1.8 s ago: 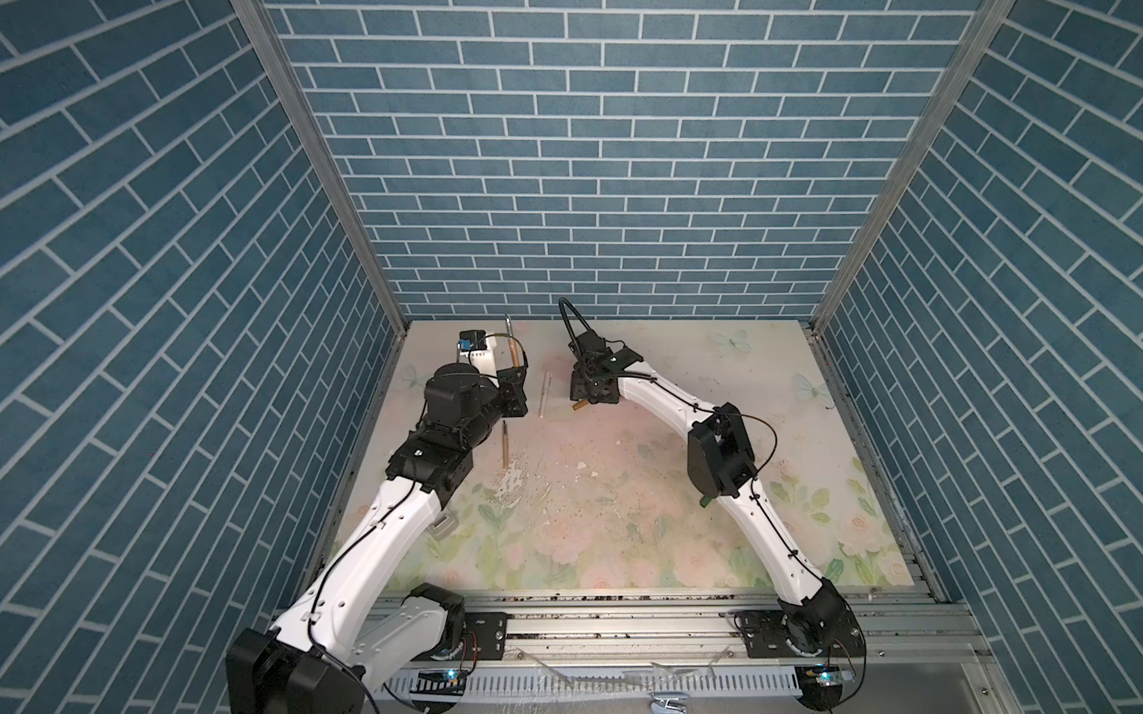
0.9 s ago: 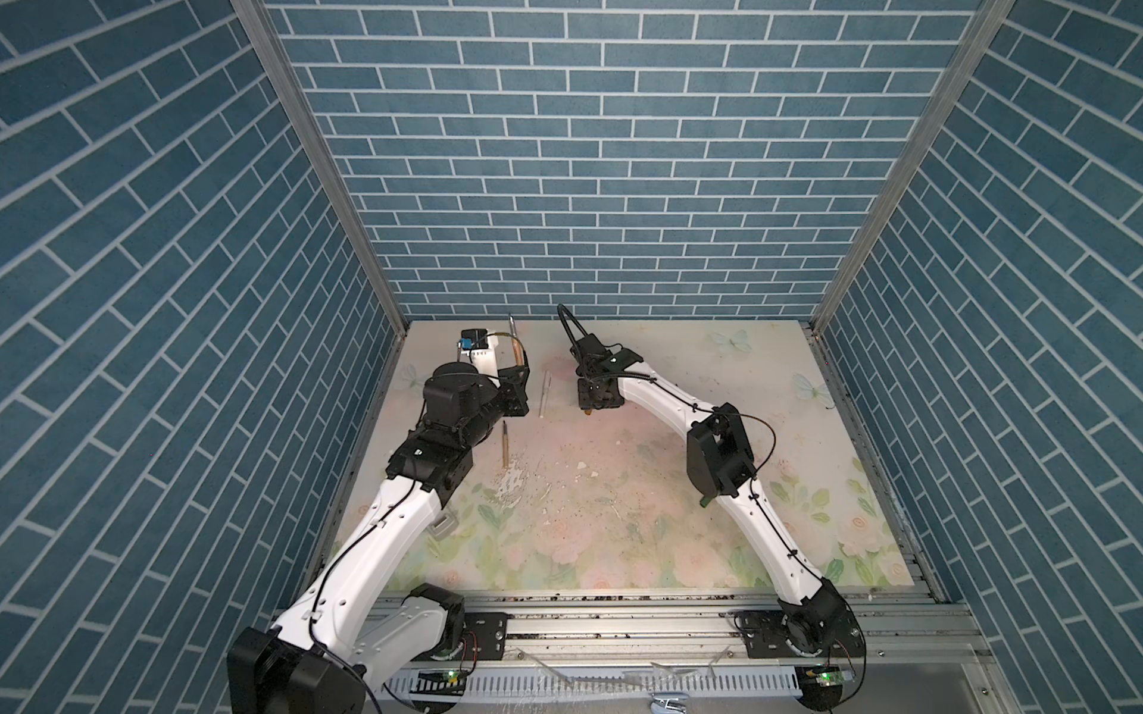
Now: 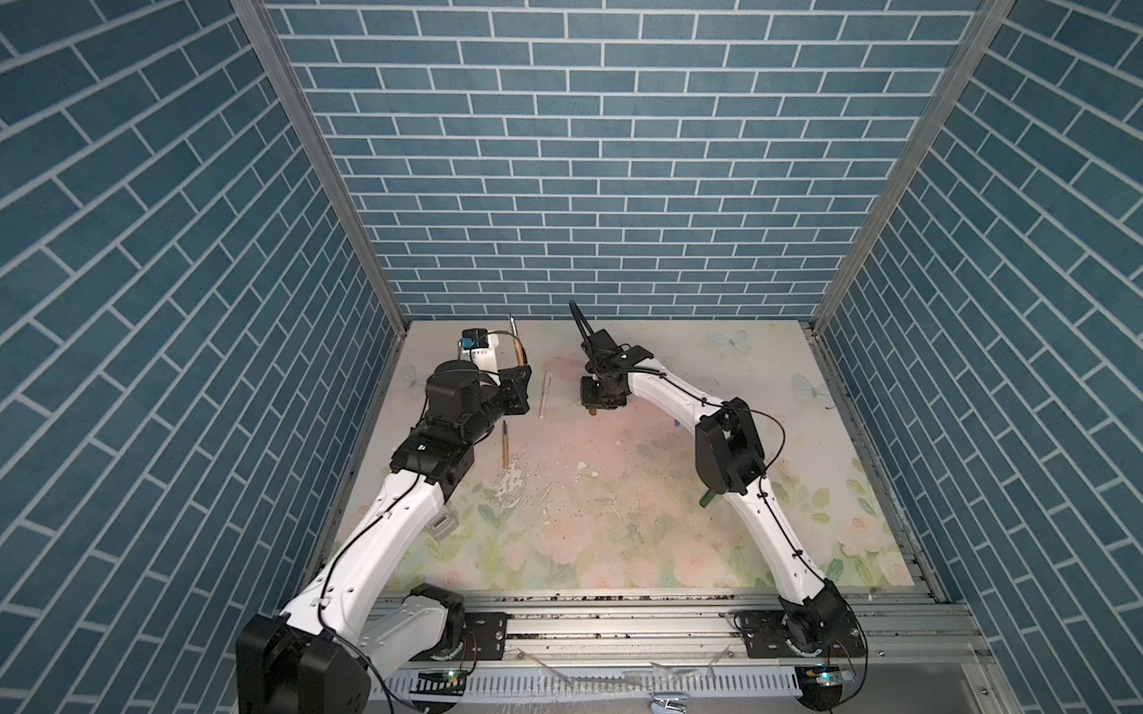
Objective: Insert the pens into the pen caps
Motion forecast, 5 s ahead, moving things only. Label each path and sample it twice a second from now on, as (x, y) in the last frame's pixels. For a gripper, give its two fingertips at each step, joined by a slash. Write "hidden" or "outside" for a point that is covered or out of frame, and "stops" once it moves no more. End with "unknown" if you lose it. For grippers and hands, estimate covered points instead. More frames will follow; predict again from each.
orange pen: (518, 346) (518, 346) (518, 346) (519, 345) (520, 345) (558, 365) (607, 391) (636, 407) stops
orange pen cap: (591, 407) (591, 407) (591, 407) (592, 404) (593, 402) (619, 387) (651, 368) (667, 358) (661, 359) (654, 361) (648, 363)
robot's left gripper: (527, 368)/(530, 368) (527, 367)/(530, 367) (527, 367)/(530, 367) (527, 368)/(531, 367) (527, 366)/(530, 366) (550, 368)/(553, 368) (620, 413)/(622, 415) (631, 431)/(634, 433) stops
robot's right gripper: (585, 403)/(595, 403) (586, 396)/(592, 396) (588, 402)/(594, 402) (583, 404)/(589, 404) (586, 401)/(591, 401) (621, 394)/(625, 395) (661, 368)/(665, 369) (661, 357)/(665, 357) (652, 357)/(657, 357) stops

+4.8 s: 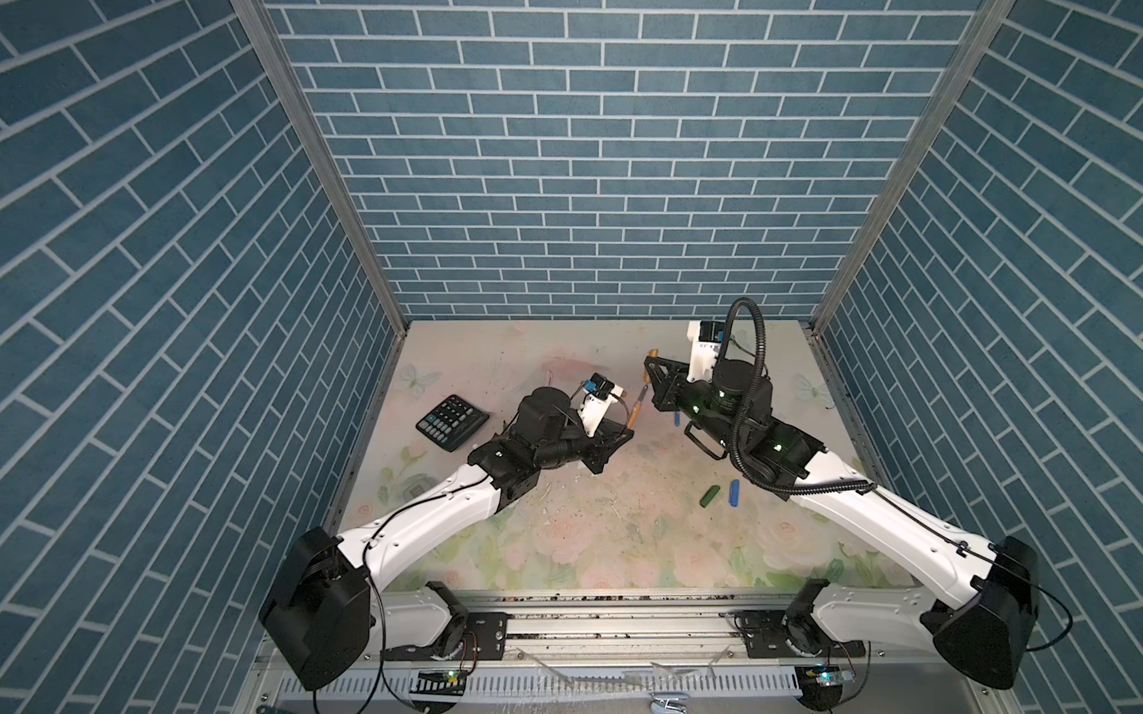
orange pen: (638, 405) (635, 405) (633, 406) (632, 403) (628, 393) (624, 389) (623, 392) (621, 394) (613, 395) (601, 400) (593, 403)
orange pen cap: (650, 362) (646, 363) (643, 365) (641, 367) (634, 367) (628, 366) (627, 369) (627, 370) (619, 372) (605, 378) (597, 382)
robot's left gripper: (631, 431)/(634, 433) (631, 430)/(633, 432) (631, 429)/(634, 431) (630, 425)/(633, 427) (628, 418)/(631, 420) (622, 413)/(625, 415) (619, 418)/(622, 421) (619, 419)/(622, 421) (611, 420)/(614, 422) (598, 422)/(601, 424) (590, 429)/(593, 430)
robot's right gripper: (647, 360)/(651, 360) (644, 364)/(649, 364) (638, 362)/(643, 362) (635, 370)/(640, 370) (626, 377)/(637, 377) (639, 390)/(655, 389) (630, 341)/(648, 339) (623, 355)/(632, 353) (618, 357)/(622, 357) (604, 363)/(607, 362) (596, 371)/(600, 371)

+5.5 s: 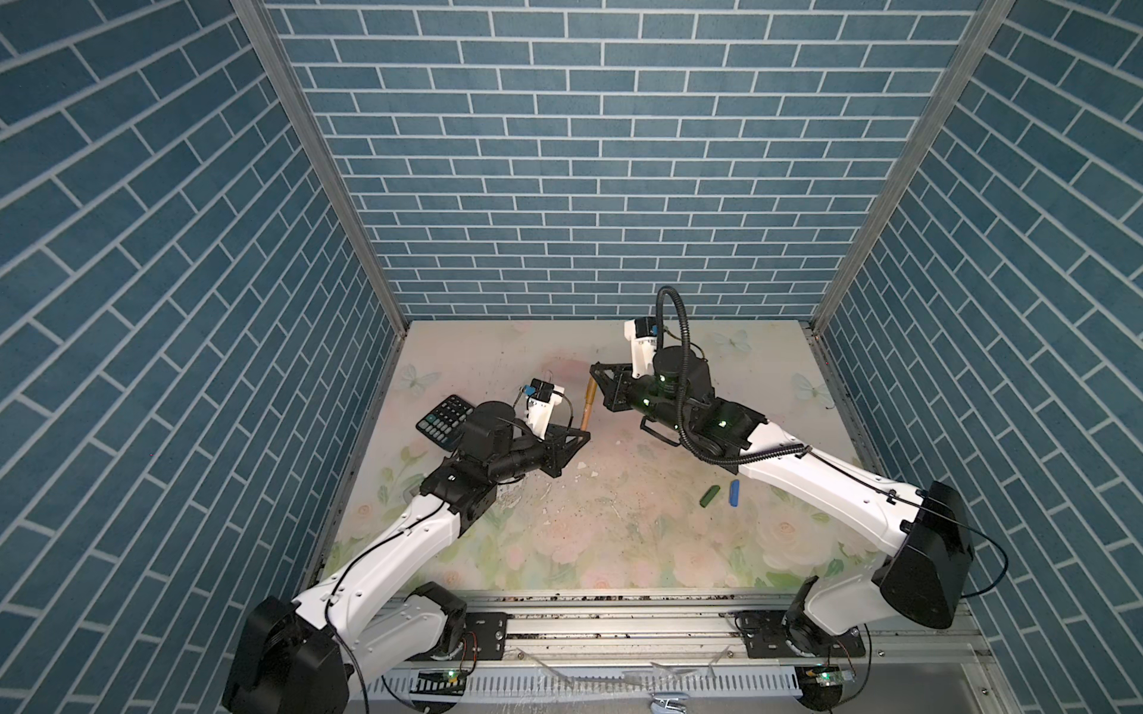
orange pen: (588, 405) (580, 393) (563, 357) (567, 362) (566, 361) hidden hidden (559, 403) stops
orange pen cap: (591, 384) (582, 368) (559, 334) (566, 341) (566, 343) hidden hidden hidden hidden (559, 387) (559, 387)
robot's left gripper: (585, 430)/(588, 431) (583, 420)/(586, 421) (570, 382)/(572, 383) (571, 392)/(575, 392) (569, 392)/(572, 392) (569, 411)/(572, 411) (561, 413)/(575, 412) (560, 396)/(577, 396) (549, 384)/(567, 384) (481, 428)/(500, 422) (490, 429)/(504, 423)
robot's right gripper: (591, 375)/(594, 375) (587, 375)/(595, 374) (632, 391)/(649, 387) (710, 453)/(740, 457) (715, 466)/(741, 470) (712, 467)/(738, 471) (720, 474)/(743, 480) stops

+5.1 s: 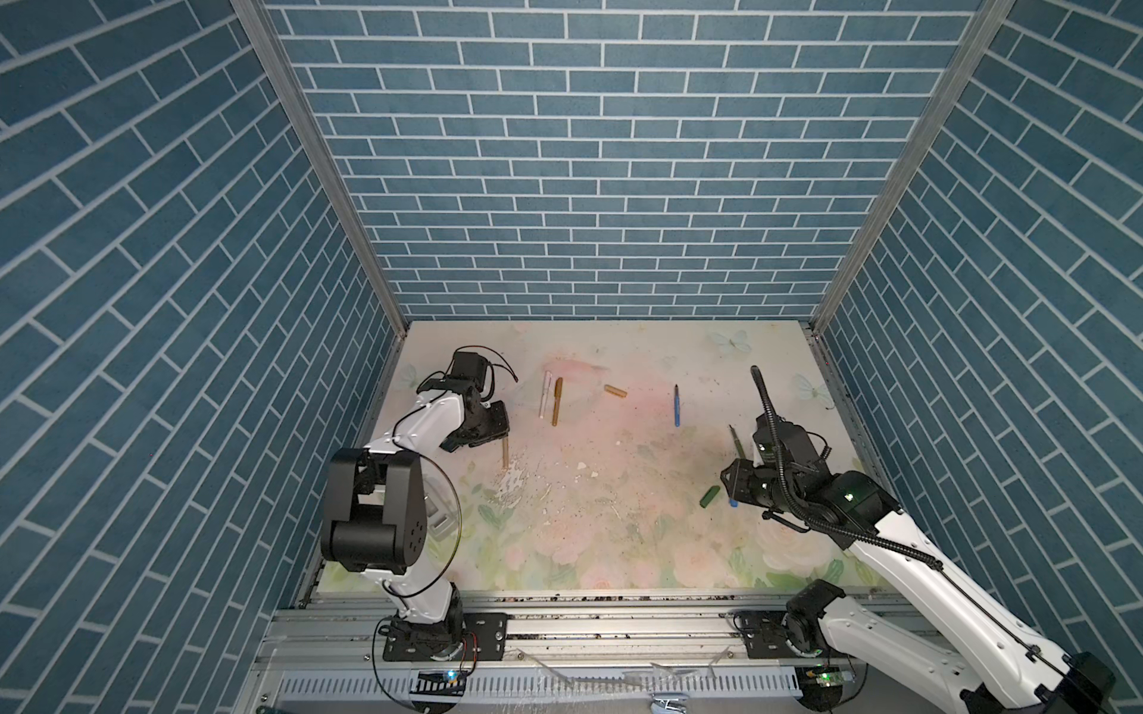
tan pen: (505, 444) (505, 444) (505, 444) (505, 444) hidden hidden hidden (604, 393) (617, 398) stops
robot's left gripper: (493, 434)/(507, 429) (496, 445)/(510, 442) (498, 452)/(510, 450) (504, 459)/(514, 457) (508, 462)/(511, 462) (501, 451)/(504, 451) (545, 414)/(548, 414) (603, 424)/(606, 426) (612, 429)/(614, 431) stops
robot's right gripper: (723, 474)/(736, 478) (715, 471)/(729, 475) (712, 472)/(726, 475) (713, 476)/(727, 480) (714, 477)/(727, 480) (713, 477)/(726, 481) (698, 462)/(712, 466) (639, 408)/(656, 411) (617, 382)/(629, 382) (615, 385)/(620, 386) (615, 392)/(618, 393)

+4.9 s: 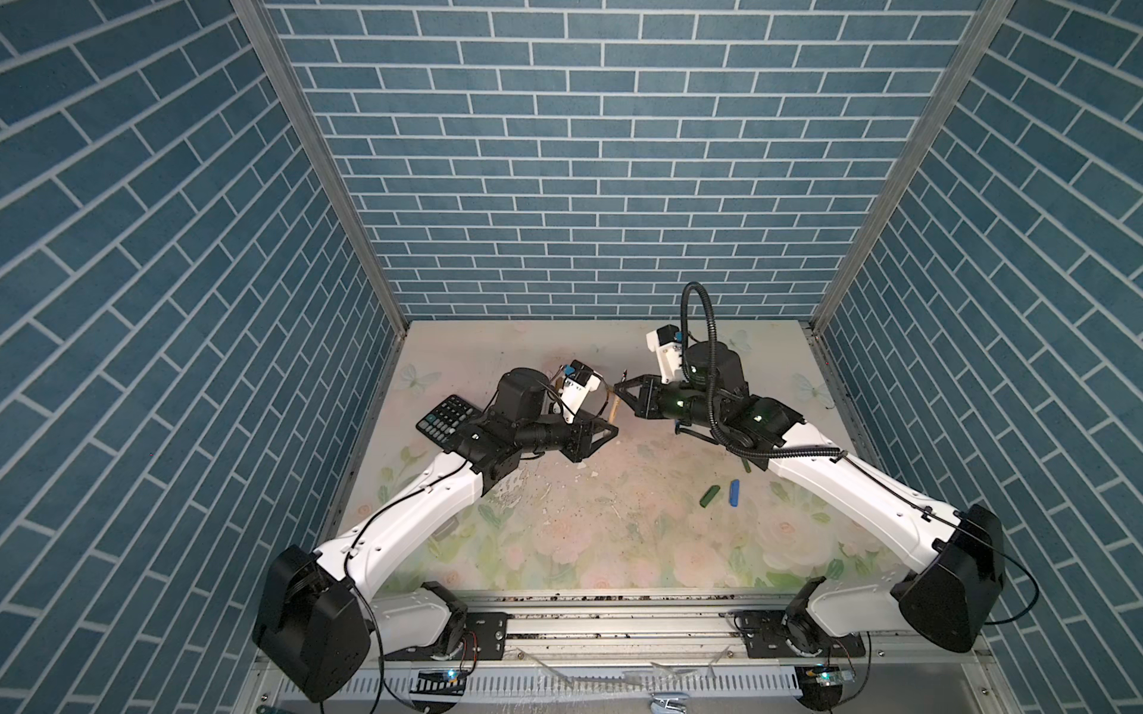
tan pen: (618, 400) (618, 400) (620, 398) (605, 388) (585, 381) stops
robot's left gripper: (609, 425)/(618, 431) (610, 421)/(620, 428) (613, 426)/(617, 428) (604, 418)/(607, 420) (572, 405)/(576, 406) (582, 406)/(585, 408) stops
robot's right gripper: (616, 388)/(618, 388) (616, 393)/(619, 393) (617, 390)/(620, 390) (618, 388)/(633, 390) (633, 373)/(654, 377) (618, 370)/(638, 373) (605, 380)/(623, 385) (596, 392)/(610, 394) (608, 393)/(614, 394) stops

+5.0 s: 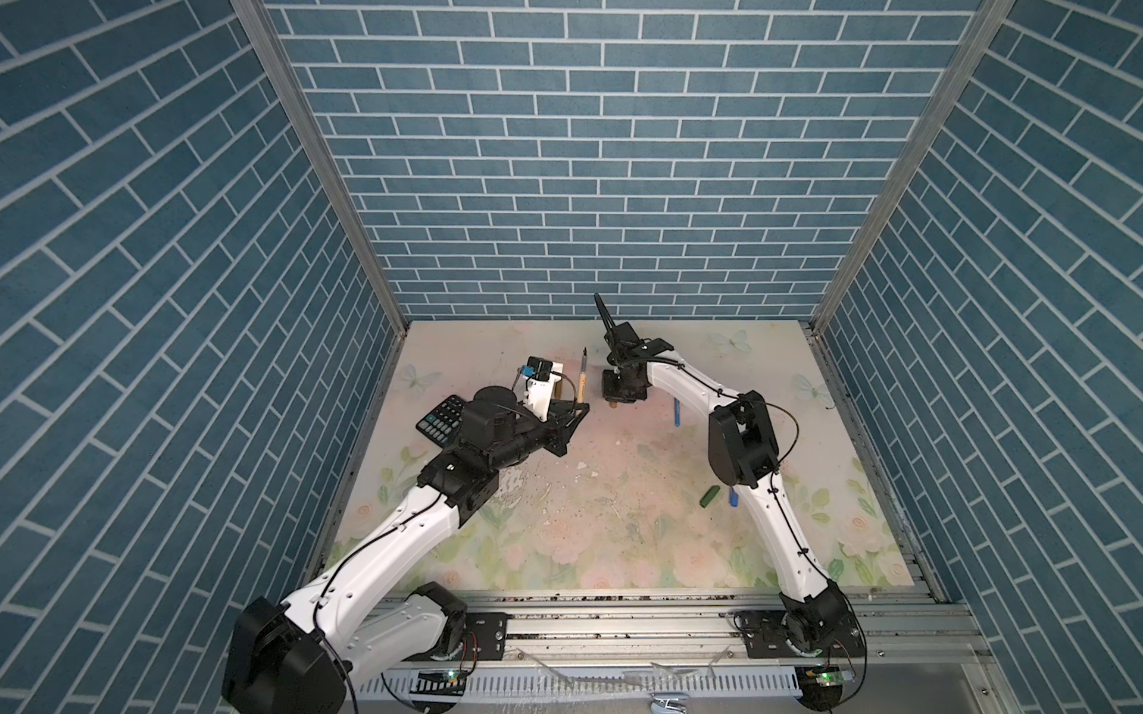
tan pen cap: (613, 398) hidden (620, 405) (620, 411) (625, 416) (639, 421) (666, 469) (670, 468) (668, 468) hidden hidden
robot's right gripper: (607, 398)/(613, 399) (623, 414)/(629, 414) (621, 413)/(637, 414) (610, 401)/(622, 401) (618, 409)/(624, 408) (635, 414)/(641, 413) (660, 461)/(668, 461) (658, 455)/(669, 455) (671, 462)/(680, 462) (672, 469)/(680, 469) (670, 471)/(678, 471)

